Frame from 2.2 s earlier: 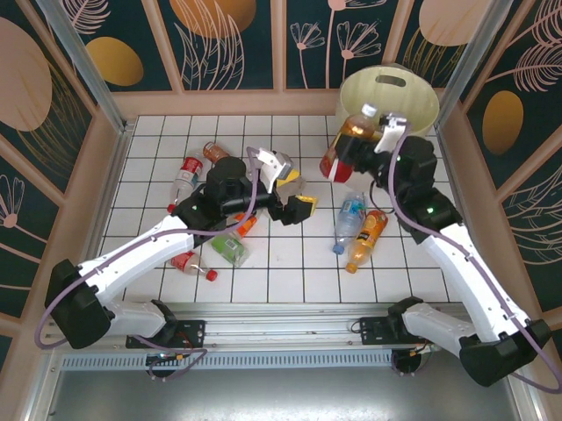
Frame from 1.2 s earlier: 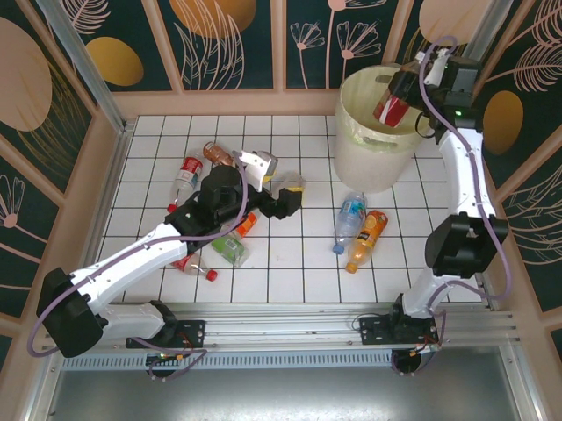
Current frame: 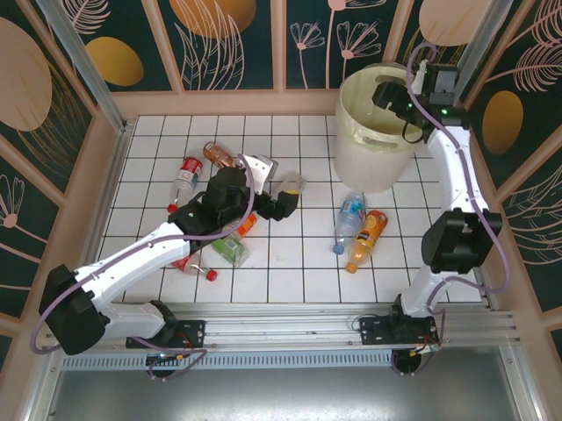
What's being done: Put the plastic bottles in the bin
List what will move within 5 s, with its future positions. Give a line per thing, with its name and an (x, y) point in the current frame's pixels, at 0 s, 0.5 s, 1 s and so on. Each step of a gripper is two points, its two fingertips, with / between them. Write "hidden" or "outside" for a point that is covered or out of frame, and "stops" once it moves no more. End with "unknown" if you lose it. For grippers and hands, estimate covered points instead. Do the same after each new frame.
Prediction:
clear plastic bottle: (284, 194) (284, 194) (284, 194) (285, 195) (293, 193) (305, 190) (312, 198) (316, 197) (328, 175) (367, 120) (400, 90)
robot's left gripper: (268, 176)/(296, 192) (272, 180)/(300, 194) (270, 178)/(294, 191) (274, 190)/(293, 203) (282, 195)/(295, 202) (298, 188)/(310, 192) (309, 196)/(320, 200) (312, 196)/(324, 201) (307, 182)/(326, 194) (294, 175)/(314, 192) (285, 173)/(308, 190)
robot's right gripper: (378, 94)/(401, 105) (364, 126)/(389, 129) (332, 187)/(354, 185) (331, 195)/(353, 193) (332, 192)/(352, 194) (323, 181)/(342, 190) (315, 175)/(332, 185) (317, 176)/(329, 182) (322, 159)/(335, 163) (362, 98)/(382, 99) (405, 70)/(426, 75)

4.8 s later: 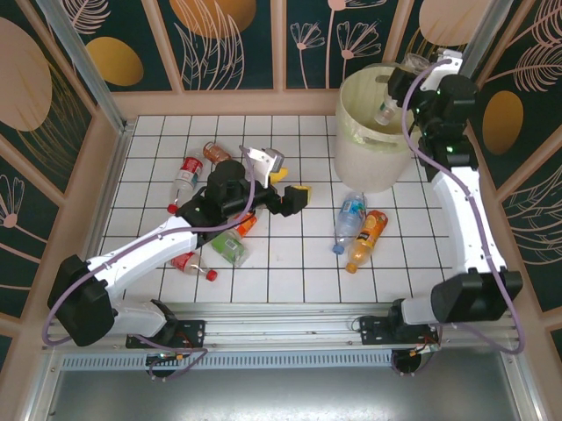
clear plastic bottle: (400, 90) hidden hidden hidden hidden (385, 127) stops
clear bottle with orange label: (246, 219) (246, 219) (246, 219) (246, 219) (246, 219) (246, 219) (248, 219) (262, 215) (283, 207) (299, 203) (304, 205)
robot's left gripper: (288, 172)/(310, 189) (278, 177)/(301, 194) (273, 176)/(298, 193) (264, 178)/(292, 192) (240, 192)/(268, 202) (235, 210)/(259, 218) (235, 218)/(255, 226) (242, 223)/(257, 228) (271, 200)/(284, 204) (296, 207)/(307, 212) (299, 208)/(309, 213)
robot's right gripper: (399, 70)/(421, 74) (409, 88)/(431, 92) (402, 92)/(432, 94) (397, 88)/(428, 90) (345, 136)/(369, 133) (315, 199)/(331, 193) (312, 209)/(328, 205) (312, 208)/(329, 206) (311, 194)/(325, 201) (302, 185)/(313, 191) (304, 182)/(312, 186)

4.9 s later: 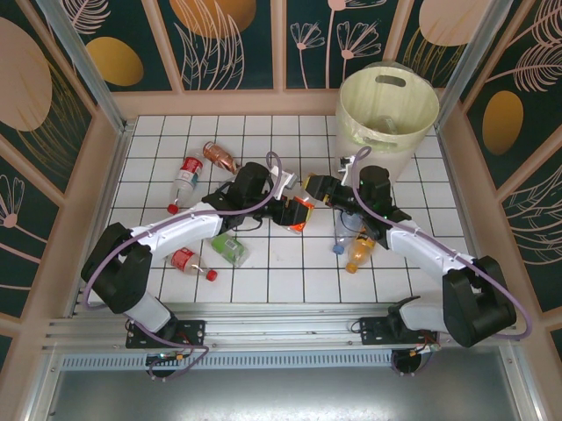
clear bottle with orange label: (304, 205) (305, 196) (317, 164) (345, 122) (379, 86) (372, 102) (365, 118) stops
robot's left gripper: (299, 208)/(309, 213) (298, 206)/(314, 214) (291, 190)/(309, 205) (282, 192)/(302, 208) (275, 191)/(296, 208) (258, 194)/(283, 209) (250, 195)/(277, 210) (238, 198)/(267, 211) (216, 223)/(247, 224) (211, 248)/(241, 241) (219, 255)/(246, 248)
robot's right gripper: (304, 182)/(312, 187) (305, 180)/(312, 183) (313, 150)/(323, 150) (352, 91)/(369, 89) (382, 65)/(399, 67) (369, 83)/(382, 87) (363, 84)/(383, 92) (371, 86)/(392, 93) (332, 136)/(353, 134) (320, 161)/(340, 158) (321, 164)/(340, 161)

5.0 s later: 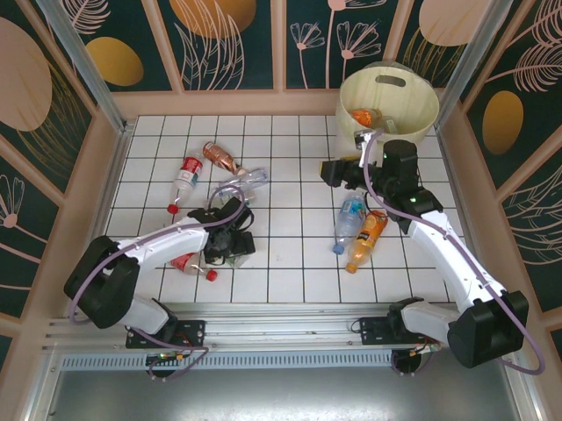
bottle with green label: (227, 246) hidden hidden (272, 210) (289, 204) (295, 206) (299, 206) (322, 163) (360, 96) (369, 105) (378, 113)
robot's left gripper: (220, 255)/(247, 249) (239, 256)/(261, 255) (239, 258)/(259, 257) (265, 231)/(280, 232) (284, 223)/(298, 229) (291, 224)/(304, 231) (290, 224)/(308, 233) (282, 209)/(305, 223) (268, 195)/(293, 213) (264, 192)/(289, 214) (262, 193)/(288, 215)
robot's right gripper: (321, 164)/(340, 161) (321, 168)/(340, 164) (321, 171)/(340, 168) (319, 185)/(336, 189) (305, 186)/(319, 192) (293, 193)/(307, 198) (294, 194)/(303, 197) (319, 153)/(331, 155) (362, 71)/(381, 73) (378, 75)/(398, 79) (377, 97)/(396, 100)

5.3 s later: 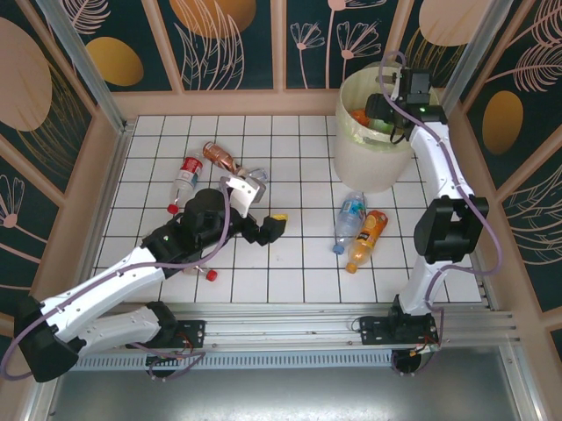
clear bottle with green neck band: hidden hidden hidden (228, 205) (228, 206) (228, 208) (233, 210) (265, 199) (290, 204) (296, 200) (313, 170)
robot's left gripper: (260, 194)/(285, 216) (257, 197)/(283, 216) (244, 189)/(274, 205) (229, 177)/(257, 190) (215, 195)/(240, 209) (212, 200)/(236, 213) (222, 209)/(239, 216) (266, 199)/(280, 204) (292, 201)/(302, 206) (294, 200)/(305, 207) (288, 185)/(306, 198)
robot's right gripper: (373, 106)/(396, 110) (372, 100)/(402, 106) (374, 107)/(404, 111) (336, 156)/(359, 150) (329, 177)/(351, 171) (329, 179)/(351, 173) (330, 180)/(350, 177) (317, 176)/(333, 178) (293, 179)/(309, 180) (295, 178)/(302, 178) (314, 145)/(323, 144)

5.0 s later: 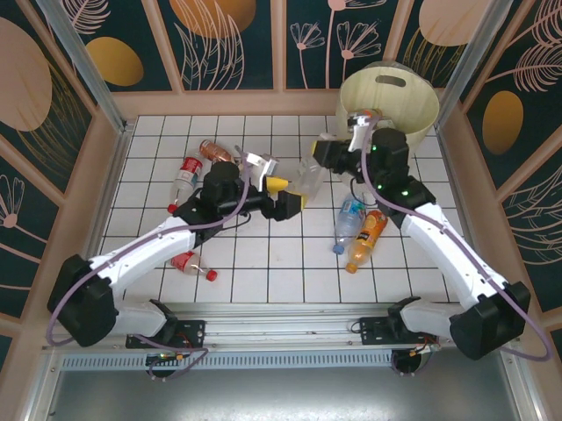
clear bottle with green neck band: (313, 170) (370, 98) (400, 98) (401, 114) (398, 125) hidden (398, 125) stops
robot's left gripper: (288, 184)/(306, 198) (280, 181)/(299, 196) (273, 185)/(293, 200) (270, 190)/(292, 204) (271, 191)/(293, 205) (271, 199)/(293, 213) (242, 188)/(270, 201) (221, 178)/(248, 189) (221, 172)/(246, 186) (216, 177)/(240, 189) (227, 186)/(243, 194)
robot's right gripper: (314, 144)/(324, 143) (379, 69)/(393, 70) (407, 63)/(421, 66) (411, 88)/(427, 90) (401, 88)/(428, 90) (378, 104)/(407, 106) (334, 163)/(355, 160) (322, 188)/(337, 182) (313, 202)/(325, 192) (310, 203)/(323, 195) (307, 200)/(320, 193)

